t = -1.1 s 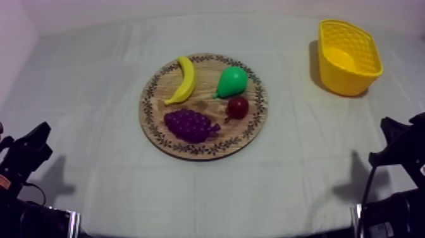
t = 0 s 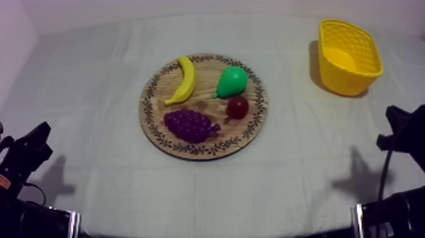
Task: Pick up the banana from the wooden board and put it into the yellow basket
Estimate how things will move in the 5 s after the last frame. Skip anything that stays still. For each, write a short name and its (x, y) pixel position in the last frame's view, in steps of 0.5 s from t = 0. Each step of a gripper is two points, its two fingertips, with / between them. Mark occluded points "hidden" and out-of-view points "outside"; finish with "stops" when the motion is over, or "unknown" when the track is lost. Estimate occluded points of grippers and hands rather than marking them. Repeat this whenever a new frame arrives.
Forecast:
yellow banana: (185, 82) (185, 82) (185, 82) (185, 82) (185, 82) (185, 82) (185, 82) (185, 82) (185, 82) (188, 84) (201, 46)
robot's right gripper: (389, 109)/(390, 109) (411, 49)/(411, 49) outside outside (255, 15)/(259, 14) (202, 31)/(237, 29) (173, 53)/(214, 48) (170, 77)/(208, 70) (173, 78)/(204, 73) (183, 79)/(196, 76) (190, 45)/(204, 44)

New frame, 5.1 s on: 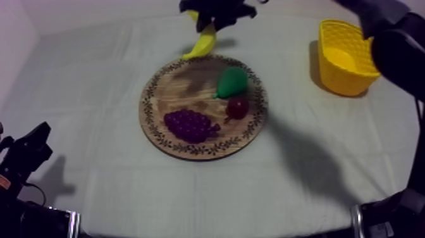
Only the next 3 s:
yellow banana: (205, 37) (276, 1) (347, 7) (355, 33) (349, 53) (345, 62) (345, 62)
robot's right gripper: (197, 31)/(212, 31) outside outside/(354, 1) (352, 26)/(363, 30) (346, 29)/(374, 37) (370, 22)/(395, 27) (394, 47)/(399, 48)

